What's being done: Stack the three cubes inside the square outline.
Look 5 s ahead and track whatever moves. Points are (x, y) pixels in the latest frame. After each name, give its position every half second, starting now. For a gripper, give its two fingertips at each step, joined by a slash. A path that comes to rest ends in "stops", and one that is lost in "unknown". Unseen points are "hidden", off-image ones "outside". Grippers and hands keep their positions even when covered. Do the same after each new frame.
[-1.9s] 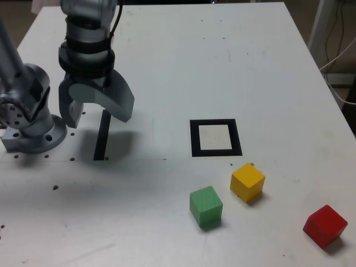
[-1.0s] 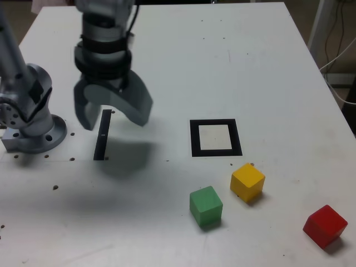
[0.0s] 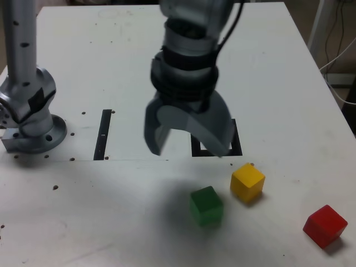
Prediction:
red cube: (325, 226) (325, 226) (325, 226) (325, 226) (325, 226) (325, 226) (325, 226) (325, 226) (323, 225) (319, 222) (314, 210)
gripper: (221, 165)/(164, 145) (269, 183)/(207, 161) (321, 204)/(254, 181) outside/(286, 199) outside/(297, 210) outside/(297, 211) outside/(301, 208) outside/(309, 220) (335, 242)/(313, 221) (334, 241)/(313, 221) (335, 235)/(314, 215)

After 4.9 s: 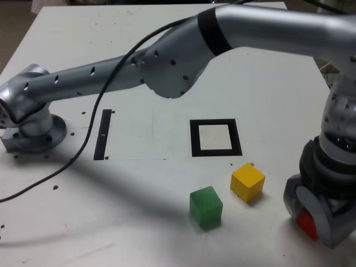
red cube: (317, 220) (304, 169) (257, 129) (221, 108) (212, 119) (213, 126) (217, 130) stops
gripper: (334, 240)/(313, 220) (324, 188)/(301, 171) (267, 125)/(245, 115) (234, 117)/(213, 112) (225, 128)/(204, 125) (224, 135)/(205, 132) (254, 142)/(207, 134) (250, 141)/(203, 133) (255, 125)/(205, 118) (268, 138)/(213, 127) (287, 166)/(230, 149)

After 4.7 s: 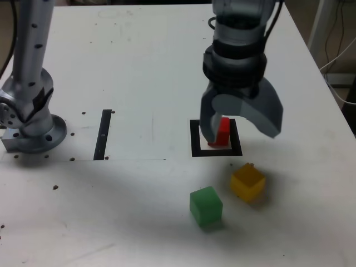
yellow cube: (248, 182) (248, 182) (248, 182) (248, 183) (248, 183) (248, 183) (244, 170) (236, 148) (229, 126) (224, 116) (220, 116)
gripper: (274, 147)/(218, 134) (289, 174)/(232, 156) (288, 189)/(236, 156) (284, 188)/(235, 154) (282, 208)/(239, 175) (259, 191)/(242, 178) (256, 189)/(240, 176) (257, 185)/(240, 172) (250, 135)/(232, 126) (226, 110)/(208, 105) (225, 112)/(207, 109)

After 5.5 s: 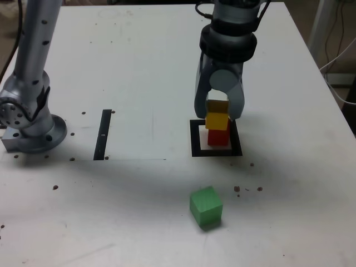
gripper: (227, 117)/(209, 114) (259, 121)/(209, 113) (257, 120)/(207, 112) (247, 110)/(194, 102) (249, 153)/(192, 136) (254, 192)/(196, 168) (261, 208)/(209, 173) (238, 214)/(199, 171) (228, 223)/(193, 177) (225, 239)/(194, 194) (218, 218)/(202, 196)

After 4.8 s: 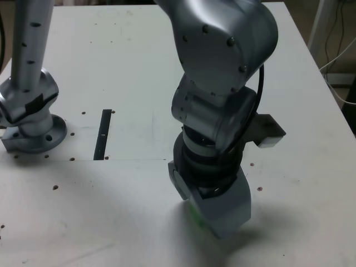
green cube: (206, 206) (205, 206) (208, 183) (212, 154) (214, 105) (213, 90) (216, 93) (221, 97) (223, 100) stops
gripper: (224, 233)/(199, 197) (217, 216)/(202, 197) (217, 216)/(202, 196) (227, 174)/(209, 156) (234, 111)/(213, 100) (228, 95)/(205, 89) (229, 98)/(207, 93) (245, 103)/(211, 96) (256, 108)/(205, 95) (250, 91)/(198, 81) (201, 80)/(148, 70)

